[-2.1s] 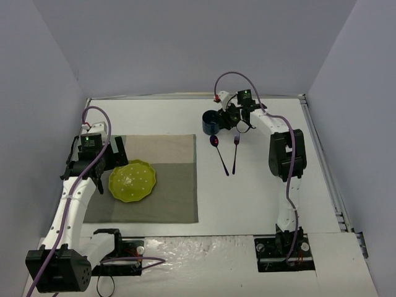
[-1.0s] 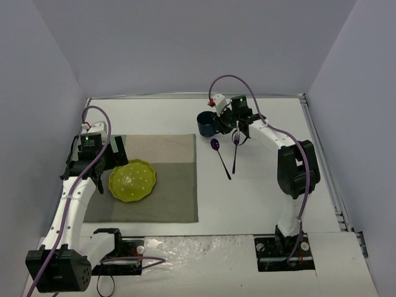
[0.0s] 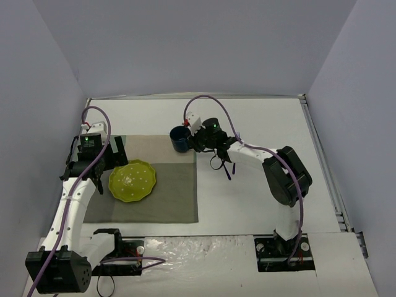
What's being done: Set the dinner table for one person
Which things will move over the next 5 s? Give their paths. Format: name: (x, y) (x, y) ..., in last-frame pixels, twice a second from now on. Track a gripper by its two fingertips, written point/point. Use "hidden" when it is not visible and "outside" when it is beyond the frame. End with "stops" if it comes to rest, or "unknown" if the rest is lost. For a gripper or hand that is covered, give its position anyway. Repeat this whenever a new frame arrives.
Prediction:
purple fork: (236, 152) (236, 152) (236, 152) (236, 152) (236, 152) (236, 153) (238, 155) (228, 162) (211, 183) stops
robot's left gripper: (102, 162)/(125, 157) (102, 162)/(124, 157) (102, 162)/(124, 157) (102, 162)/(124, 157) (99, 163)/(121, 157) (99, 164)/(121, 158) (99, 164)/(121, 158) (99, 164)/(121, 158) (99, 164)/(122, 158) (120, 160)/(143, 156) (176, 158)/(198, 156)
robot's right gripper: (189, 142)/(190, 141) (190, 148)/(191, 147) (190, 148)/(193, 146) (194, 145)/(208, 136) (228, 144)/(246, 144) (233, 149)/(241, 150) (238, 148)/(238, 148) (224, 154)/(224, 154) (210, 177)/(210, 177) (201, 176)/(213, 175) (245, 153)/(266, 159)

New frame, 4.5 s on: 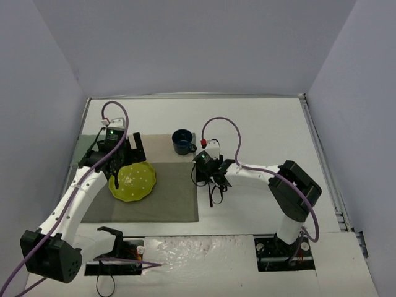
purple fork: (209, 184) (209, 184) (209, 184) (209, 184) (209, 184) (192, 169) (152, 164) (100, 168) (94, 175) stops
robot's left gripper: (121, 160)/(143, 156) (177, 158)/(198, 156) (199, 174)/(215, 173) (208, 177)/(215, 177) (211, 177)/(211, 177) (204, 167)/(204, 167) (130, 148)/(130, 148) (101, 161)/(101, 161) (94, 169)/(94, 169) (95, 170)/(95, 170) (97, 170)/(98, 170)
robot's right gripper: (201, 176)/(213, 175) (245, 152)/(266, 159) (262, 155)/(282, 163) (261, 157)/(282, 166) (262, 157)/(282, 166) (262, 158)/(283, 166) (254, 158)/(275, 164) (245, 160)/(266, 164) (240, 162)/(261, 164) stops

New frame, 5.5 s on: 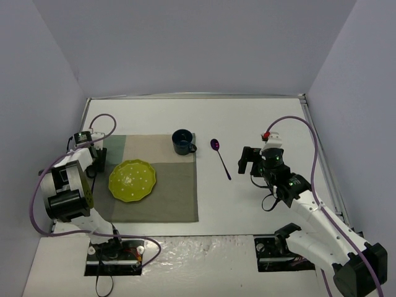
purple spoon: (220, 157) (220, 157) (220, 157) (220, 157) (221, 157) (225, 158) (222, 167) (192, 173) (182, 177) (177, 178) (176, 179)
robot's left gripper: (91, 168)/(100, 169) (75, 134)/(96, 133) (92, 148)/(116, 144) (94, 149)/(118, 144) (94, 150)/(118, 145) (94, 150)/(118, 146) (93, 150)/(117, 145) stops
robot's right gripper: (239, 163)/(260, 164) (234, 163)/(255, 163) (222, 159)/(240, 156) (217, 163)/(230, 160) (215, 155)/(223, 153) (222, 153)/(222, 153) (221, 165)/(221, 165) (190, 165)/(190, 165) (181, 172)/(181, 172) (178, 174)/(178, 174) (176, 175)/(176, 175)

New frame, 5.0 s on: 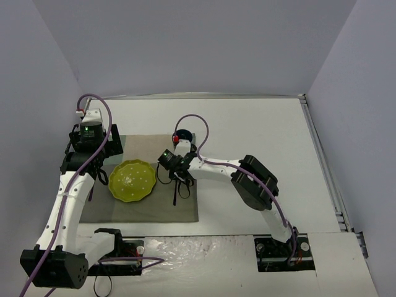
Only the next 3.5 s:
robot's left gripper: (90, 150)/(115, 145) (90, 150)/(115, 145) (90, 150)/(115, 145) (90, 151)/(115, 146) (79, 154)/(107, 148) (56, 177)/(88, 170) (52, 191)/(84, 183) (60, 190)/(91, 183)
robot's right gripper: (176, 175)/(176, 175) (175, 175)/(175, 175) (174, 175)/(176, 175) (168, 167)/(183, 166) (199, 145)/(224, 143) (255, 142)/(282, 145) (268, 144)/(296, 149) (276, 144)/(304, 150)

